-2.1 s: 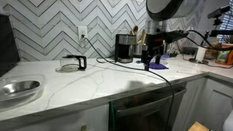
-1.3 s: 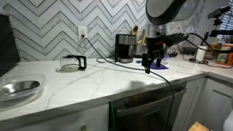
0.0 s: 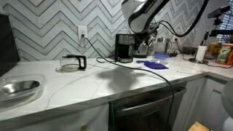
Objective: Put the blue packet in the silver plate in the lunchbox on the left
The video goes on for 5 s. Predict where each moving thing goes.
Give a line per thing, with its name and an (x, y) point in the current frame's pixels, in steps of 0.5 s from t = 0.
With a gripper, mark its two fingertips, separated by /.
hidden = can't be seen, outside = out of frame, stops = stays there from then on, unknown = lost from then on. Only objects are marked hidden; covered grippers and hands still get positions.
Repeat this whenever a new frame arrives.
gripper: (147, 45)/(139, 53) (143, 51)/(136, 58) (142, 51)/(135, 58) (140, 54)/(133, 60) (141, 56)/(134, 62) (140, 59)/(135, 63) (141, 59)/(136, 63) (141, 60)/(137, 64) (141, 62)/(138, 64) (140, 62)/(139, 63) (139, 62)/(138, 62)

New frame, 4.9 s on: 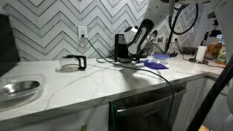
blue packet: (143, 62) (139, 61) (132, 59) (126, 57) (120, 55) (115, 53) (98, 44) (60, 39) (27, 44) (6, 50) (3, 58)
gripper: (139, 62)/(139, 62) (136, 60)/(136, 60) (135, 58)/(135, 58) (129, 52)/(128, 52) (120, 52)/(120, 52) (119, 52)/(119, 52) (101, 41)/(101, 41) (68, 35)/(68, 35) (28, 39)/(28, 40) (21, 45)/(21, 45) (4, 52)/(4, 53)

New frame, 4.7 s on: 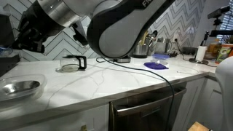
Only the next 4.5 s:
blue packet: (3, 52) (2, 63) (12, 71) (21, 78) (16, 81) (14, 85) (17, 87) (18, 89) stops
gripper: (17, 47)/(17, 47) (8, 58)/(8, 58) (26, 68)/(26, 68) (34, 72)/(35, 72) (29, 73)/(29, 73) (28, 78)/(28, 79) (25, 77)/(30, 83) (13, 56)/(27, 75) (3, 38)/(15, 63) (25, 36)/(25, 59)

